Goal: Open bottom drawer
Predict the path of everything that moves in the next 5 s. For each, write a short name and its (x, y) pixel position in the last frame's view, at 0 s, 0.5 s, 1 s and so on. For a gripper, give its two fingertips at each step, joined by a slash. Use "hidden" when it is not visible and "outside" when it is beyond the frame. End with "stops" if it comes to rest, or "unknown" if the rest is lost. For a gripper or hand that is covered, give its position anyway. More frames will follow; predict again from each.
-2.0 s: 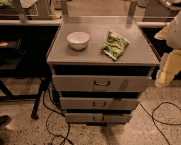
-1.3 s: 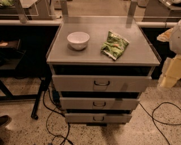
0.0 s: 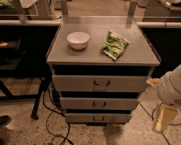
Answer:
gripper with yellow fingers: (147, 82)/(156, 131) (140, 95)/(150, 141) (128, 112)/(138, 144) (127, 114)/(137, 144) (125, 121)/(132, 144) (123, 123)/(129, 144) (124, 123)/(129, 144) (125, 122)/(130, 144) (124, 120)/(129, 144) (123, 120)/(128, 144) (121, 121)/(126, 144)

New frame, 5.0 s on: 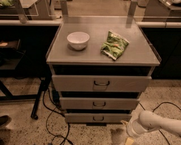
gripper with yellow fingers: (121, 121)/(126, 144) (118, 120)/(122, 144) (118, 119)/(119, 144) (117, 118)/(118, 143) (117, 116)/(117, 140) (116, 114)/(116, 137) (116, 112)/(116, 135) (115, 112)/(115, 134) (114, 112)/(114, 134) (113, 112)/(113, 135) (113, 114)/(113, 138)

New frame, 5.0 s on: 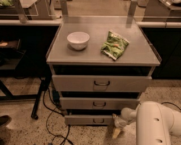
gray drawer with metal handle: (98, 118) (98, 123) (98, 124) stops
gripper with yellow fingers: (113, 114)/(113, 138) (117, 119)/(117, 143) (119, 121)/(120, 144) (115, 120)/(115, 144) (114, 121)/(114, 144) (116, 124)/(116, 144) (123, 127)/(124, 144) (120, 125)/(120, 144) (117, 123)/(117, 144) (116, 125)/(117, 144) (117, 127)/(118, 144)

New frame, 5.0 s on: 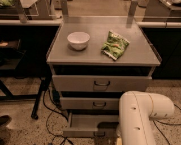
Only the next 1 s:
gray drawer with metal handle: (98, 125) (98, 128) (99, 133)
gripper with yellow fingers: (117, 127)/(118, 144) (122, 133)/(124, 144) (127, 140)/(129, 144)

